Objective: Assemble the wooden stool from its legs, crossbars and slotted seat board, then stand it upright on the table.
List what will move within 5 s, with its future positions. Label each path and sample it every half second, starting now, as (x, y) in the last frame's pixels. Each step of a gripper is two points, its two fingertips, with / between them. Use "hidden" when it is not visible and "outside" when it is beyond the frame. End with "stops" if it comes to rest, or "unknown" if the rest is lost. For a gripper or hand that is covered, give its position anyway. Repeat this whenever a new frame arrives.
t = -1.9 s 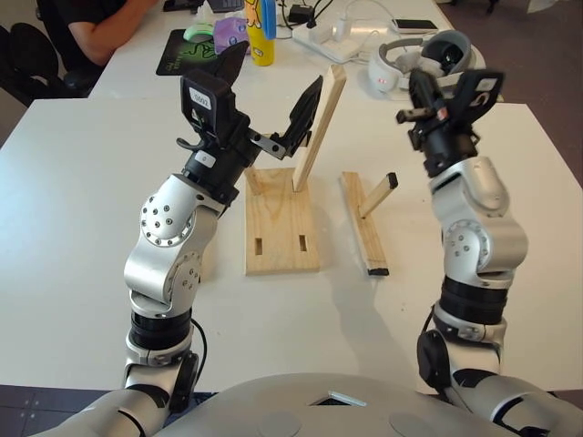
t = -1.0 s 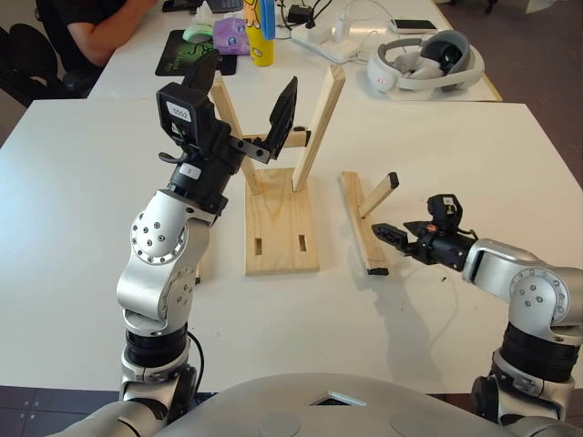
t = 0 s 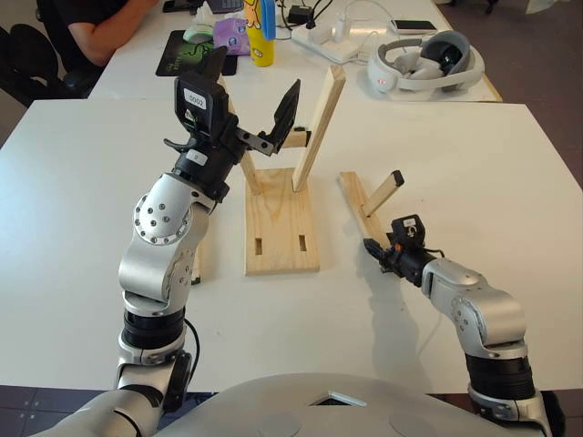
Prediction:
slotted seat board with two legs and crossbar: (281, 187) (281, 187) (281, 187) (281, 187) (281, 187) (281, 187) (281, 187) (281, 187) (281, 187) (282, 179) (282, 172)
T-shaped wooden leg with crossbar: (372, 213) (384, 136) (397, 59) (395, 77) (388, 118) (385, 124) (371, 122) (309, 105) (257, 99) (249, 112) (251, 146)
left gripper: (226, 46)/(299, 79) (261, 49)/(305, 62) (295, 51)/(310, 45) (316, 77)/(328, 70) (333, 108)/(348, 106) (325, 112)/(340, 112) (319, 114)/(332, 115) (269, 98)/(281, 101) (224, 89)/(235, 94) (218, 99)/(229, 109) (224, 132)/(237, 147)
right gripper: (363, 239)/(387, 233) (379, 179)/(402, 169) (394, 119)/(418, 106) (399, 147)/(415, 127) (402, 197)/(407, 170) (402, 200)/(405, 174) (401, 186)/(396, 165) (386, 215)/(387, 197) (334, 260)/(342, 237) (318, 258)/(326, 233) (326, 244)/(336, 221)

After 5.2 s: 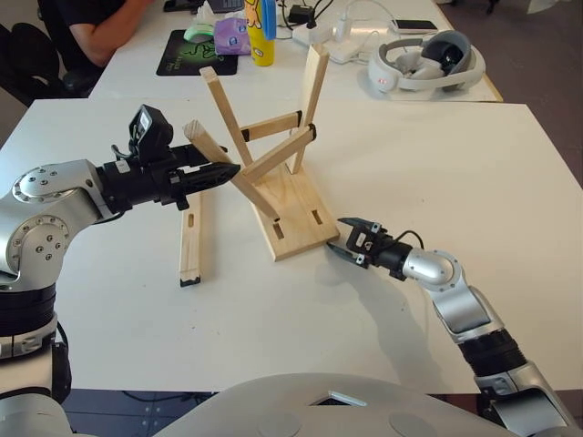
T-shaped wooden leg with crossbar: (251, 165) (259, 174) (258, 174) (258, 175) (259, 179) (260, 182) (266, 186) (264, 186) (264, 183) (267, 188) (267, 189)
left gripper: (227, 149)/(240, 168) (236, 159)/(249, 178) (235, 160)/(248, 179) (236, 160)/(248, 179) (239, 164)/(251, 184) (243, 167)/(254, 188) (251, 172)/(262, 194) (250, 170)/(261, 193) (242, 151)/(260, 181) (235, 71)/(244, 97) (267, 29)/(275, 40)
right gripper: (326, 242)/(337, 219) (325, 242)/(336, 219) (325, 241)/(336, 219) (323, 240)/(335, 218) (321, 240)/(334, 219) (318, 240)/(332, 220) (317, 240)/(331, 220) (316, 241)/(330, 221) (319, 226)/(334, 205) (304, 223)/(310, 215) (298, 221)/(302, 217)

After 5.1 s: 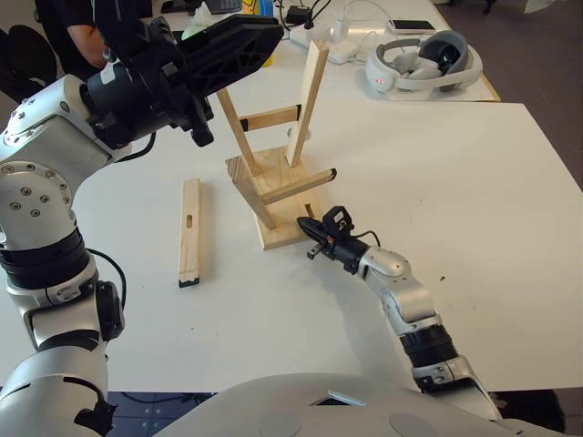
wooden leg with slot: (190, 232) (190, 232) (190, 232) (190, 232) (190, 232) (190, 232) (190, 232) (190, 232) (190, 232) (172, 202) (147, 141)
left gripper: (275, 22)/(283, 30) (324, 23)/(332, 28) (306, 122)/(309, 128) (301, 113)/(304, 118) (252, 77)/(258, 81) (161, 130)/(178, 130) (171, 195)/(198, 191) (177, 223)/(206, 222) (180, 239)/(207, 237) (159, 211)/(185, 209) (130, 154)/(159, 152)
right gripper: (297, 220)/(301, 217) (295, 220)/(299, 217) (291, 222)/(295, 218) (289, 221)/(293, 219) (286, 222)/(290, 220) (282, 225)/(285, 222) (286, 227)/(290, 224) (286, 229)/(290, 226) (283, 229)/(287, 227) (307, 214)/(310, 210) (323, 214)/(327, 210)

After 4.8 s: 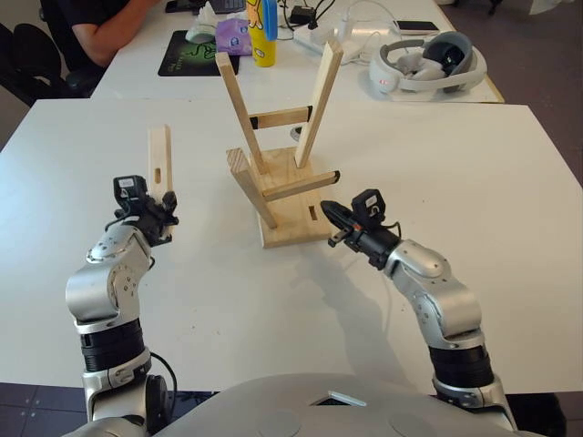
T-shaped wooden leg with crossbar: (268, 187) (265, 186) (247, 187) stops
wooden leg with slot: (161, 184) (125, 76) (116, 34) (162, 8) (236, 13) (275, 34) (309, 53) (325, 67) (348, 78) (355, 82) (359, 87)
left gripper: (146, 194)/(171, 192) (106, 95)/(140, 91) (89, 59)/(126, 54) outside (259, 3)/(279, 6) (281, 18)/(300, 38) (300, 34)/(319, 68) (308, 56)/(325, 93) (315, 83)/(329, 120) (309, 95)/(322, 132) (304, 105)/(317, 142)
right gripper: (321, 204)/(324, 200) (327, 229)/(331, 226) (332, 213)/(337, 210) (409, 104)/(417, 100) (431, 6)/(445, 3) (397, 34)/(403, 20) (373, 56)/(371, 32) (379, 51)/(376, 29) (373, 54)/(389, 37) (379, 59)/(399, 44) (400, 53)/(389, 29)

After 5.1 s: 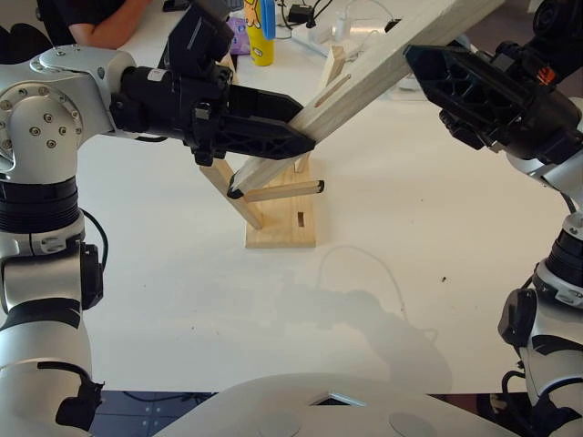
T-shaped wooden leg with crossbar: (247, 187) (247, 187) (247, 187) (247, 187) (247, 187) (247, 187) (244, 184) (230, 170) stops
wooden leg with slot: (360, 88) (370, 91) (380, 103) (425, 113) (502, 83) (486, 72) (471, 77) (460, 86) (395, 147) (347, 166) (334, 167)
left gripper: (303, 107)/(316, 144) (306, 113)/(318, 151) (278, 85)/(286, 122) (139, 49)/(164, 82) (200, 246)/(208, 267) (286, 259)/(289, 265) (285, 246)/(287, 249) (250, 232)/(254, 236) (261, 216)/(264, 219) stops
right gripper: (404, 51)/(386, 25) (388, 58)/(376, 40) (382, 84)/(375, 67) (411, 102)/(403, 86) outside (527, 29)/(520, 30) (495, 46)/(491, 45) (472, 64)/(474, 59) (395, 135)/(402, 123) (344, 160)/(350, 143) (329, 167)/(334, 147)

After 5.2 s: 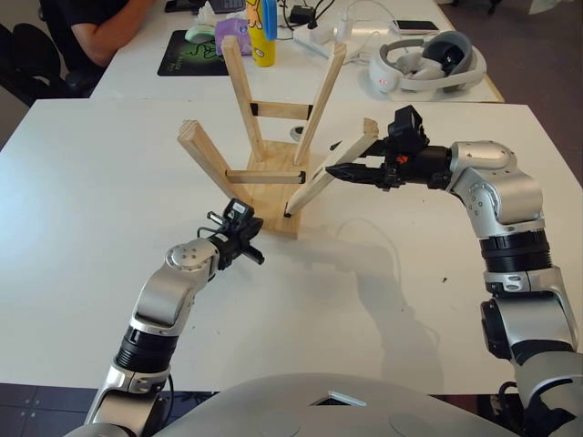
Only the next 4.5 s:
slotted seat board with two legs and crossbar: (275, 155) (275, 155) (275, 155) (273, 155) (270, 155) (265, 153) (261, 152) stops
wooden leg with slot: (332, 168) (327, 168) (322, 167) (317, 165) (312, 164) (308, 163) stops
left gripper: (261, 218)/(263, 220) (262, 217)/(265, 219) (262, 216)/(265, 218) (262, 215)/(265, 218) (262, 214)/(265, 217) (274, 211)/(276, 214) (284, 203)/(286, 205) (276, 173)/(279, 177) (271, 162)/(274, 166) (269, 147)/(273, 151)
right gripper: (325, 169)/(330, 147) (319, 172)/(322, 149) (313, 172)/(317, 149) (308, 171)/(312, 149) (303, 170)/(308, 148) (299, 169)/(304, 148) stops

